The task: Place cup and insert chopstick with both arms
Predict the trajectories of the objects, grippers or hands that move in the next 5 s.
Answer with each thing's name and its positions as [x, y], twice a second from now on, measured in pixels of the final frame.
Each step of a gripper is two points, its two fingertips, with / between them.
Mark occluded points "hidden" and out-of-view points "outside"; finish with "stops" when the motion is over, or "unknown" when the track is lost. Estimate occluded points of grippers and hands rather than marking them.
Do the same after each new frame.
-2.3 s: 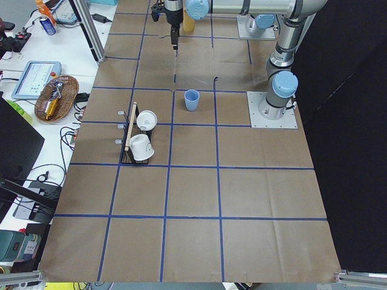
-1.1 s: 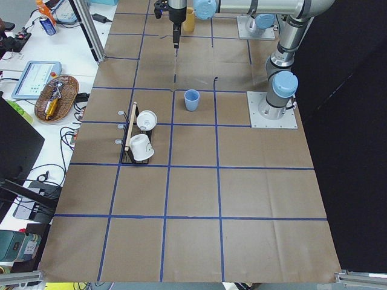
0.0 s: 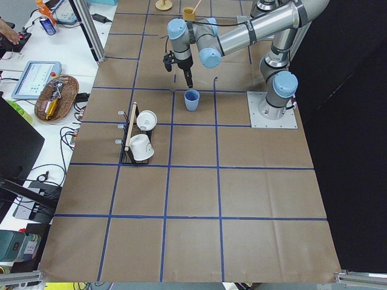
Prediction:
light blue cup: [192, 100] [192, 100] [190, 97] [183, 85] [176, 73] [173, 62] [174, 53] stops
robot's left gripper: [191, 88]/[189, 76] [195, 97]/[193, 86] [194, 96]/[193, 92] [190, 92]/[190, 91] [178, 74]/[178, 73] [171, 52]/[171, 51] [175, 49]/[175, 48] [175, 50]/[175, 49] [174, 48]/[173, 40] [171, 36]/[171, 26] [171, 41]/[172, 30]
robot's right gripper: outside outside outside outside [193, 4]/outside [194, 7]/outside [195, 9]/[195, 1] [197, 10]/[197, 4] [200, 11]/[200, 8] stops

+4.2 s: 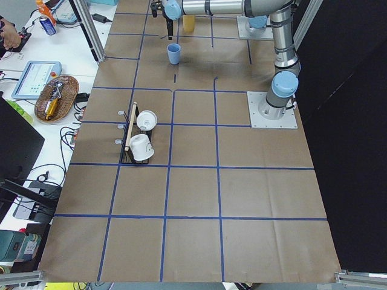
pink chopstick: hidden hidden hidden [193, 11] hidden hidden hidden hidden [182, 21] [182, 24] [181, 29]
robot's left gripper: [171, 41]/[170, 31] [170, 37]/[171, 27] [177, 43]/[177, 32] [182, 46]/[182, 35] [186, 46]/[186, 34] stops
robot's right gripper: [201, 11]/[201, 9] [200, 9]/[200, 8] [200, 8]/[200, 7] [199, 5]/[199, 4] outside outside outside outside [188, 8]/[188, 8] [190, 14]/[190, 13] [187, 21]/[187, 20]

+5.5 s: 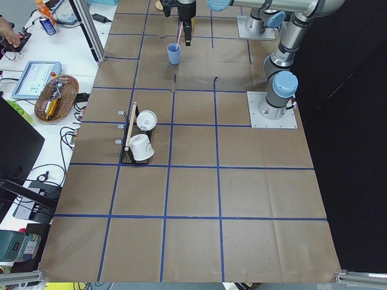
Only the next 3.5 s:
pink chopstick: [180, 35] [179, 40] [178, 45] [178, 49] stops
robot's right gripper: [185, 28]/[185, 27] [185, 32]/[185, 31] [182, 35]/[183, 28] [175, 13]/[175, 5] outside outside outside outside

